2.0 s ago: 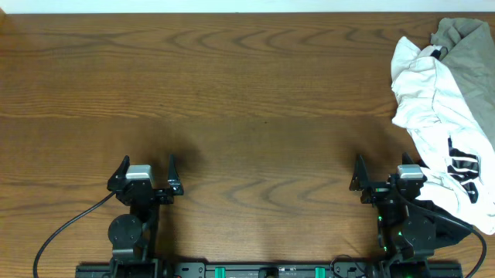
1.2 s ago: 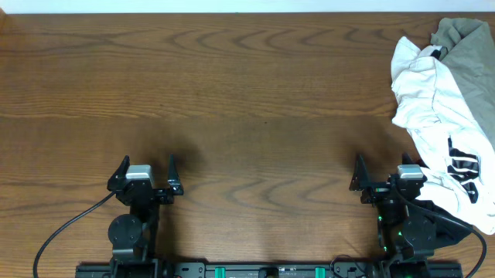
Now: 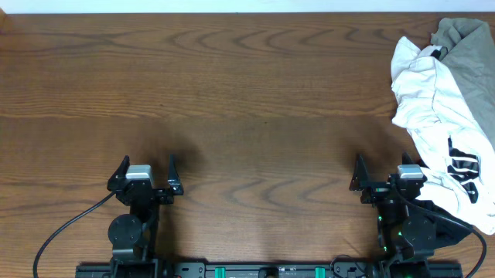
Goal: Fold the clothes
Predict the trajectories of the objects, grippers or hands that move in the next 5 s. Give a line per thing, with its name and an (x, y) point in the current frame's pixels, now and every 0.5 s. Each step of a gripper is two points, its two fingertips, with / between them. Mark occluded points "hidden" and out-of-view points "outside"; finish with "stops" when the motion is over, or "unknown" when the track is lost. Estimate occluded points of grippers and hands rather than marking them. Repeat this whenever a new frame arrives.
white t-shirt: (442, 135) (442, 135) (442, 135) (442, 135) (442, 135) (442, 135) (442, 135) (442, 134) (437, 131) (368, 115) (338, 107)
robot's left gripper: (130, 157)/(171, 156) (130, 157)/(171, 156) (134, 158)/(173, 156) (140, 158)/(180, 156) (144, 161)/(184, 156) stops
robot's right gripper: (359, 155)/(401, 154) (359, 155)/(401, 154) (353, 158)/(392, 156) (361, 150)/(404, 150) (364, 134)/(408, 135) (452, 122)/(493, 139) (444, 136)/(478, 148) (457, 144)/(457, 144) (439, 109)/(439, 109) (302, 91)/(302, 91) (259, 120)/(278, 108)

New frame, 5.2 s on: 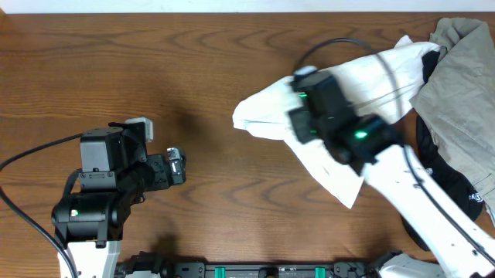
white t-shirt: (337, 107) (337, 107) (336, 106) (324, 109) (307, 116) (306, 118) stops
robot's left gripper: (146, 160)/(185, 156) (164, 159)/(199, 154) (166, 159)/(200, 154) (166, 159)/(200, 154) (166, 159)/(201, 154) (188, 165)/(220, 165) (240, 173)/(268, 188) (240, 181)/(269, 191) (255, 180)/(281, 192) (249, 176)/(276, 186) (246, 181)/(269, 188)
robot's right gripper: (297, 117)/(320, 107) (318, 170)/(340, 163) (325, 191)/(327, 190) (256, 190)/(256, 190) (233, 214)/(240, 204) (278, 163)/(295, 154) (312, 154)/(332, 151) (313, 156)/(333, 154) stops

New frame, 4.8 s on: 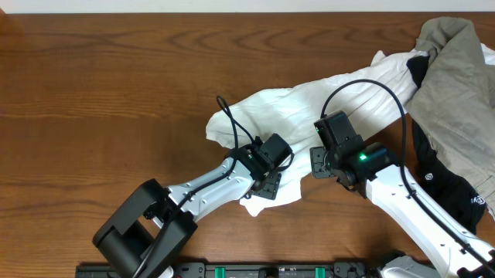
white t-shirt: (306, 120) (306, 120) (306, 120) (306, 120) (306, 120) (284, 128) (266, 129) (266, 133) (268, 139) (268, 144) (269, 146)
robot's left gripper: (246, 181)/(270, 188) (252, 174)/(273, 179) (250, 178)/(271, 182) (253, 182)/(275, 186) (260, 183)/(268, 184) (227, 179)/(228, 179) (180, 156)/(181, 155) stops
robot's right gripper: (315, 160)/(335, 157) (315, 160)/(335, 157) (315, 160)/(335, 157) (315, 160)/(335, 157) (315, 160)/(335, 157) (316, 159)/(337, 156) (322, 137)/(344, 136) (336, 134)/(358, 135) (336, 133)/(337, 133) (358, 136)/(360, 136) (360, 160)/(371, 161)

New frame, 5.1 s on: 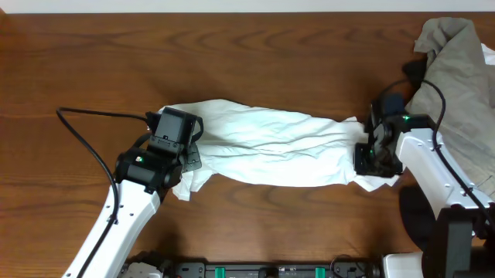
robot's left gripper: (178, 153)/(179, 153) (178, 153)/(179, 153) (178, 153)/(179, 153) (178, 153)/(180, 152) (177, 153)/(181, 152) (180, 150)/(184, 149) (208, 166)/(224, 160) (222, 178)/(236, 170) (218, 172)/(232, 164) (222, 169)/(223, 168) (207, 130)/(207, 130)
robot's right gripper: (358, 172)/(371, 174) (345, 171)/(370, 177) (356, 182)/(356, 182) (378, 123)/(380, 124) (361, 158)/(373, 161) (362, 160)/(375, 163) (361, 160)/(374, 163) (361, 161)/(375, 163) (361, 161)/(375, 163) (361, 161)/(375, 164) (344, 158)/(357, 159)

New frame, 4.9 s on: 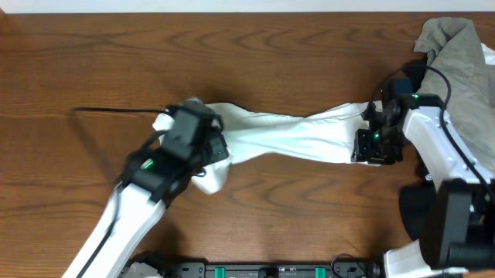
white t-shirt: (268, 137) (263, 144) (262, 146) (262, 148) (261, 150) (260, 151) (257, 154) (253, 158) stops
robot's left gripper: (213, 138)/(214, 137) (201, 120)/(202, 120) (200, 102)/(201, 102) (201, 99)/(202, 99) (199, 100)/(200, 100) (185, 104)/(186, 104) (182, 108)/(183, 108) (182, 107)/(185, 106) (181, 109)/(185, 108) (182, 123)/(186, 122) (180, 128)/(185, 126)
robot's right gripper: (351, 159)/(365, 161) (300, 178)/(312, 171) (272, 162)/(284, 152) (249, 181)/(261, 171) (246, 168)/(256, 162) (301, 156)/(302, 155) (327, 139)/(333, 137) (253, 186)/(264, 175) (243, 203)/(252, 192) (238, 216)/(247, 203) (245, 211)/(251, 201)

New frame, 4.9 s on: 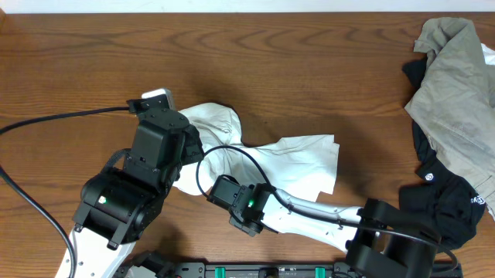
white t-shirt: (252, 160) (252, 160) (251, 160) (251, 160) (249, 160) (247, 160) (247, 160) (249, 156) (252, 150) stops
robot's left gripper: (181, 127)/(185, 126) (179, 131)/(185, 129) (179, 131)/(185, 130) (173, 142)/(185, 139) (158, 143)/(181, 136) (132, 143)/(153, 132) (133, 143)/(155, 132) (133, 143)/(155, 132) (133, 144)/(155, 133) (133, 144)/(155, 133) (163, 159)/(187, 148)
robot's right gripper: (244, 215)/(250, 204) (259, 199)/(259, 199) (292, 124)/(292, 124) (315, 149)/(316, 149) (266, 185)/(279, 173) (252, 204)/(264, 190) (264, 197)/(266, 195) (283, 136)/(283, 136) (337, 115)/(339, 114) (342, 131)/(357, 127) (312, 140)/(325, 133)

